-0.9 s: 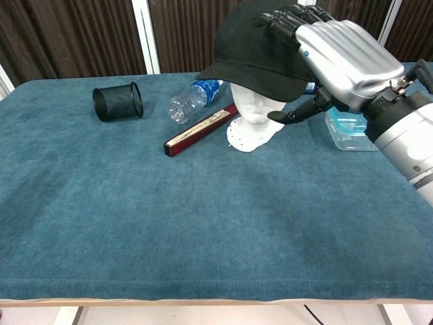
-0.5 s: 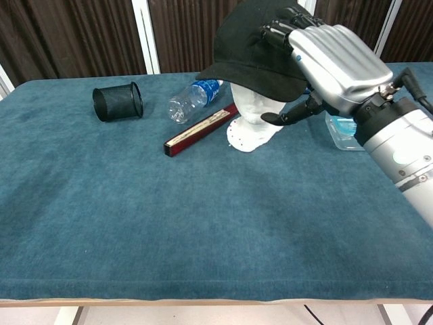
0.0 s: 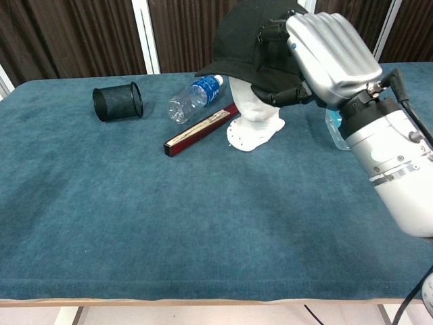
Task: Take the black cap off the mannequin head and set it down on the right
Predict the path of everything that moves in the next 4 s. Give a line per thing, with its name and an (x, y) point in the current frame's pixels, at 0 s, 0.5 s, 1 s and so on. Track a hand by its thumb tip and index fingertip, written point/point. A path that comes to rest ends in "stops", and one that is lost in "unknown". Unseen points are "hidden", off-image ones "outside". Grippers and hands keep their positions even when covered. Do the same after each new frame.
black baseball cap: (259, 45) (260, 34) (260, 20) hidden hidden hidden (420, 99) (417, 140) (415, 160)
clear plastic container with blue lid: (360, 123) (360, 123) (360, 123) (360, 123) (360, 123) (360, 123) (360, 123) (381, 121) (356, 135)
five-fingered robot hand: (252, 87)/(258, 40) (257, 64)/(270, 37) (260, 38)/(275, 24) outside outside outside outside outside outside

